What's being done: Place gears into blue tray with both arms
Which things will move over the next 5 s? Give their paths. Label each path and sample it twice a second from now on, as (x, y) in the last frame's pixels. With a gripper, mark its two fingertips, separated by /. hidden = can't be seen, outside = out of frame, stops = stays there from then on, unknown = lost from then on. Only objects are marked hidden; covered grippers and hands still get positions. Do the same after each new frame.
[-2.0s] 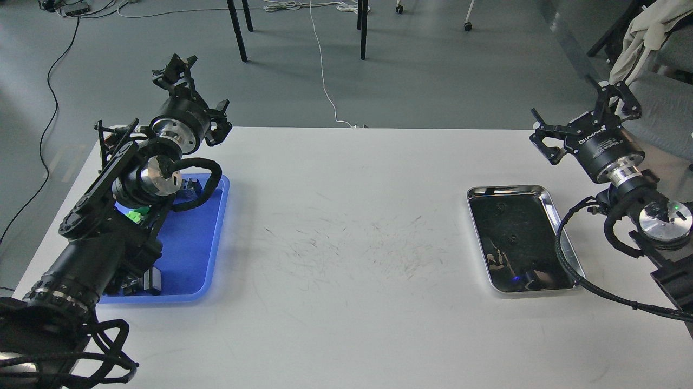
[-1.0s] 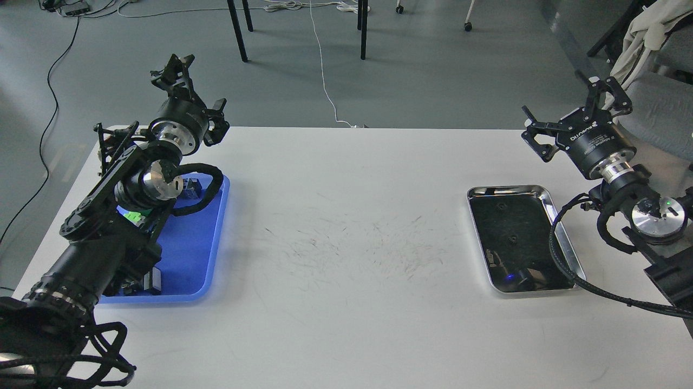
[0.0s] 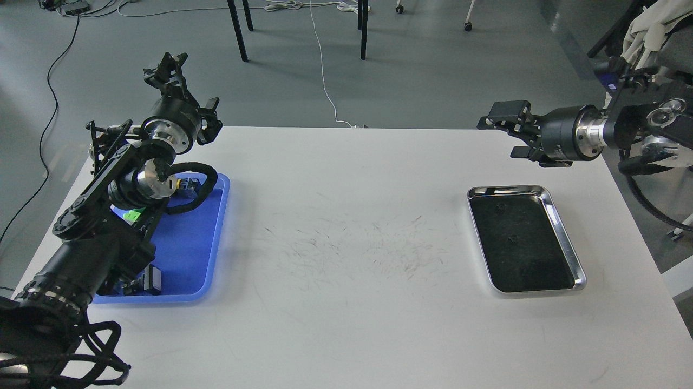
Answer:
small black gear: (502, 206) (502, 206) hidden hidden hidden hidden hidden hidden hidden hidden (289, 267)
robot's left gripper: (182, 55)/(214, 94) (185, 55)/(217, 94) (184, 55)/(215, 94) (183, 54)/(214, 93) (182, 53)/(213, 92) (181, 53)/(213, 92) (182, 53)/(213, 92) (177, 48)/(209, 88) (172, 46)/(205, 86) stops
robot's right gripper: (483, 130)/(515, 155) (504, 199)/(545, 204) (494, 205)/(532, 208) (485, 205)/(521, 207) (477, 209)/(507, 210) (490, 209)/(495, 209) (484, 195)/(484, 195) (375, 157)/(376, 157) (324, 211)/(324, 211) (307, 258)/(310, 260) (298, 252)/(325, 265)

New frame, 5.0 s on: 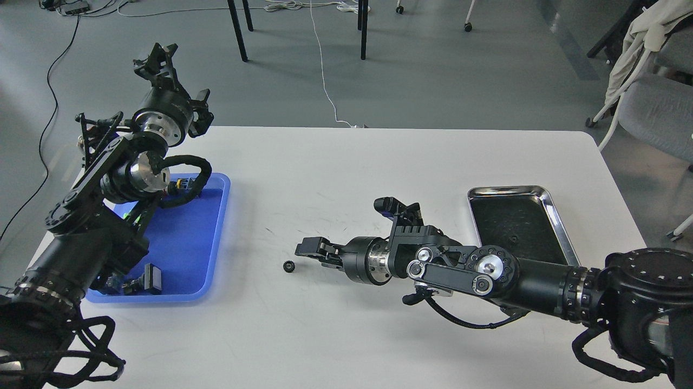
small black gear: (289, 267) (292, 265) (296, 262) (297, 261) (297, 261) (297, 261) (297, 261) (297, 261) (290, 260) (271, 253) (211, 227)
robot's left gripper: (172, 45)/(204, 86) (173, 47)/(205, 87) (176, 50)/(205, 92) (205, 44)/(223, 89) (223, 34)/(234, 81) (275, 150)/(248, 166) (314, 249)/(282, 221) (317, 269)/(288, 243) (307, 264)/(297, 255) (281, 245)/(278, 242) (200, 211)/(196, 209)
robot's right gripper: (298, 251)/(326, 264) (290, 217)/(321, 234) (337, 77)/(346, 121) (548, 44)/(503, 82) (622, 109)/(568, 135) (632, 118)/(578, 144) (627, 119)/(574, 145) (626, 118)/(573, 145) (627, 118)/(573, 144) stops

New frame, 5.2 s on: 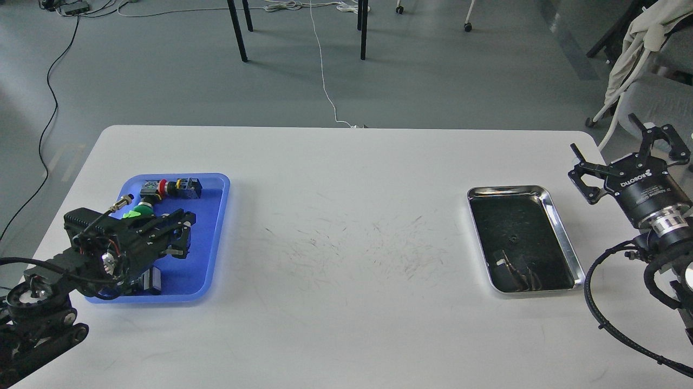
small black gear: (189, 218) (177, 224) (174, 225) hidden hidden hidden hidden hidden hidden hidden hidden
robot's left gripper: (192, 215)/(188, 213) (178, 223)/(171, 221) (193, 217)/(156, 212) (191, 106)/(165, 128) (205, 75)/(224, 118) stops
robot's right gripper: (632, 115)/(577, 141) (632, 115)/(577, 142) (631, 115)/(577, 142) (628, 82)/(574, 115) (509, 102)/(503, 149) (521, 207)/(556, 217) (511, 234)/(549, 239) (494, 243)/(530, 244) (493, 238)/(520, 237) (499, 239)/(512, 238) (508, 237)/(509, 237)

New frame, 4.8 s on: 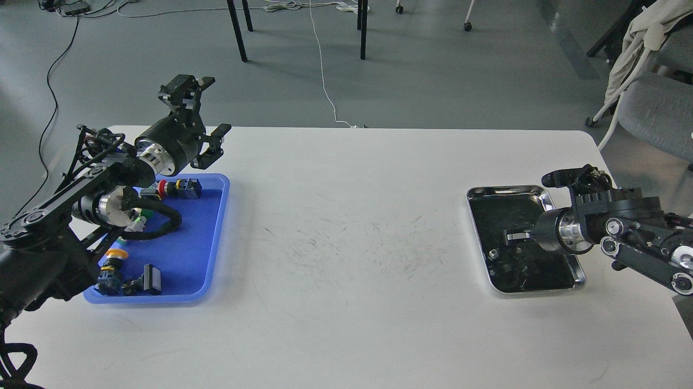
robot's left gripper: (210, 78)/(227, 121) (209, 78)/(227, 120) (209, 77)/(226, 120) (207, 76)/(225, 119) (208, 74)/(226, 117) (209, 74)/(226, 117) (209, 74)/(226, 117) (210, 75)/(228, 118) (204, 74)/(220, 118) (214, 69)/(210, 109) (307, 208)/(275, 200)
robot's right gripper: (508, 238)/(508, 238) (499, 209)/(500, 209) (381, 177)/(381, 177) (313, 256)/(314, 255) (315, 263)/(316, 263) (308, 265)/(310, 265) (294, 264)/(306, 264) (289, 249)/(313, 250) (306, 145)/(330, 170) (493, 27)/(460, 72) (609, 93)/(558, 122)

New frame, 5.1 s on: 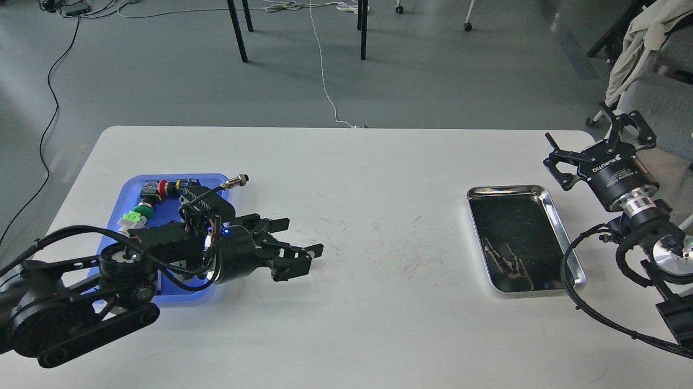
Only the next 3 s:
small black gear: hidden (305, 264) (299, 257) (287, 243) (198, 222) (180, 248) (178, 251)
robot's left gripper: (320, 241)/(288, 221) (326, 267)/(300, 242) (311, 265)/(305, 259) (294, 250)/(292, 249) (196, 223)/(194, 222) (185, 246)/(178, 244) (190, 237)/(151, 228)

